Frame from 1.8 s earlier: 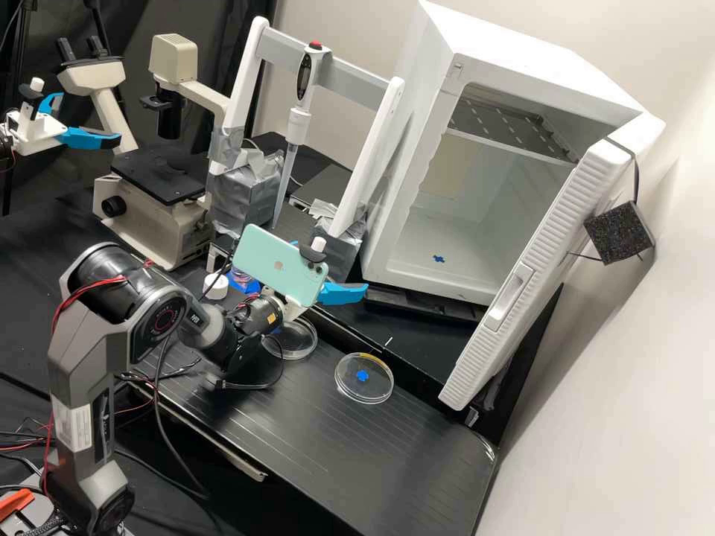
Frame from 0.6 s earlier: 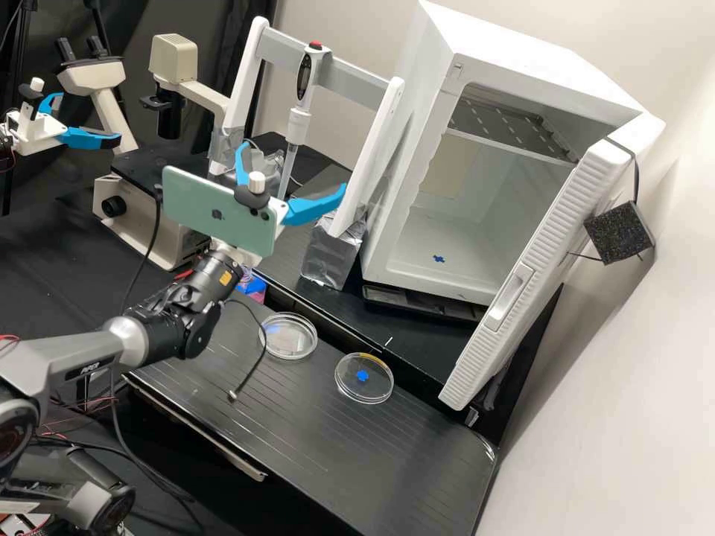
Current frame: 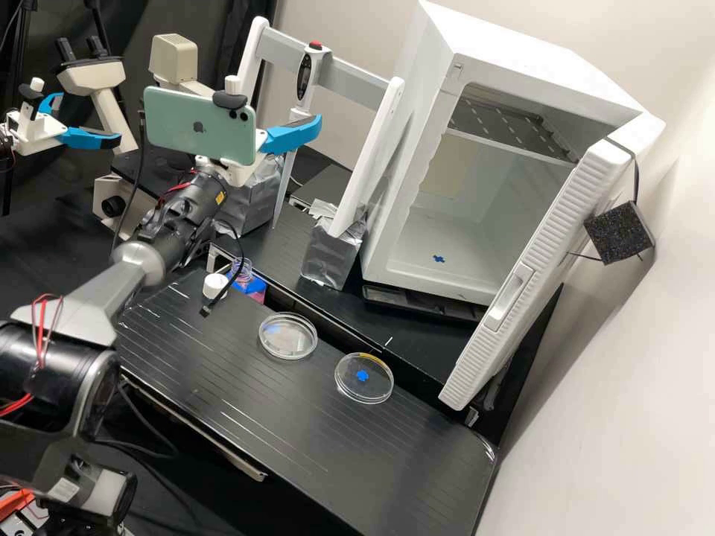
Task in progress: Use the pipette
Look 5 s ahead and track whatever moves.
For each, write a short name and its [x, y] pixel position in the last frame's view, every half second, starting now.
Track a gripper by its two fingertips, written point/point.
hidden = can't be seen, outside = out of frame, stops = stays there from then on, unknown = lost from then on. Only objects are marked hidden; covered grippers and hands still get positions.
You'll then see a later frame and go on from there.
robot's right gripper: [317, 121]/[229, 98] [326, 120]/[245, 106] [322, 124]/[301, 118] [323, 118]/[302, 113] [316, 123]/[296, 119] [315, 123]/[295, 118] [316, 115]/[295, 110] [313, 114]/[292, 109] [308, 109]/[286, 104] [307, 108]/[286, 102] [320, 101]/[298, 93]

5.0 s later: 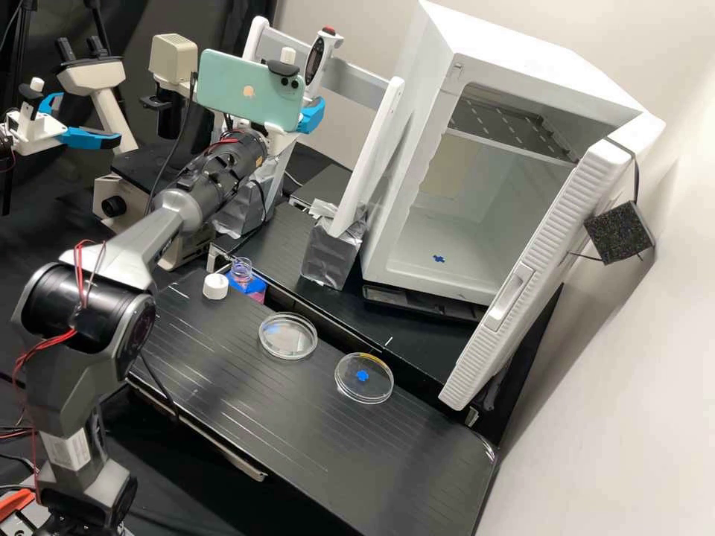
white pipette with red button: [299, 112] [307, 102] [294, 125] [280, 148] [267, 170] [259, 189] [250, 208] [251, 210] [256, 201] [267, 174] [268, 169]
robot's right gripper: [320, 101]/[298, 93] [327, 93]/[305, 82] [303, 130]/[280, 118] [289, 144]/[267, 133] [285, 163]/[264, 153] [275, 190]/[255, 181] [260, 200]/[239, 192] [266, 208]/[246, 199] [273, 196]/[253, 187] [283, 163]/[261, 152] [286, 162]/[262, 152]

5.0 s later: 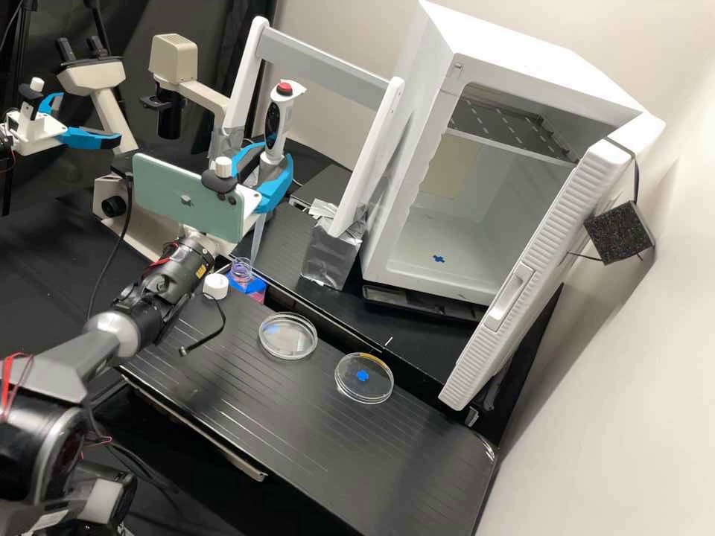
white pipette with red button: [268, 169] [315, 220] [339, 262] [341, 275] [334, 264] [258, 118] [276, 103] [285, 100] [283, 111] [290, 107] [298, 99]
robot's right gripper: [286, 162]/[262, 152] [343, 215]/[319, 196] [363, 278]/[343, 256] [362, 283]/[342, 260] [350, 268]/[330, 247] [274, 110]/[245, 103] [278, 89]/[253, 84] [317, 82]/[293, 75] [293, 102]/[270, 95] [305, 94]/[283, 87] [314, 88]/[292, 81]

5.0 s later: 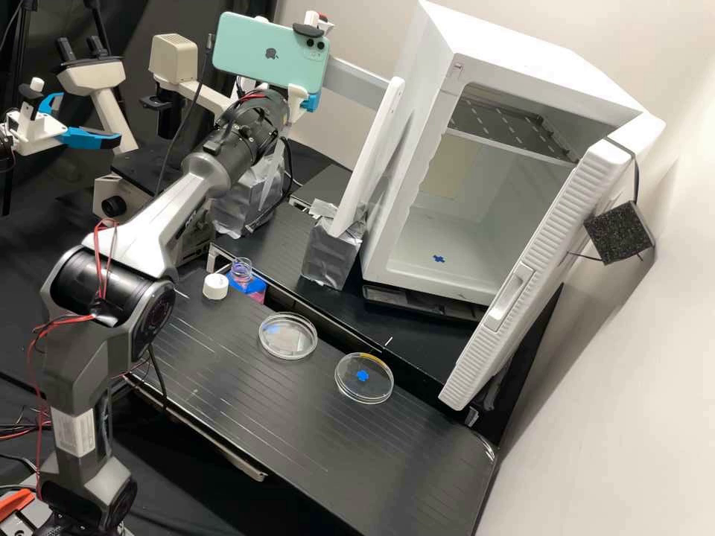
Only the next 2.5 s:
white pipette with red button: [298, 99] [294, 121] [299, 126] stops
robot's right gripper: [314, 88]/[292, 81] [307, 108]/[285, 100] [314, 110]/[292, 102] [349, 130]/[267, 100] [353, 160]/[272, 124] [353, 201]/[271, 149]

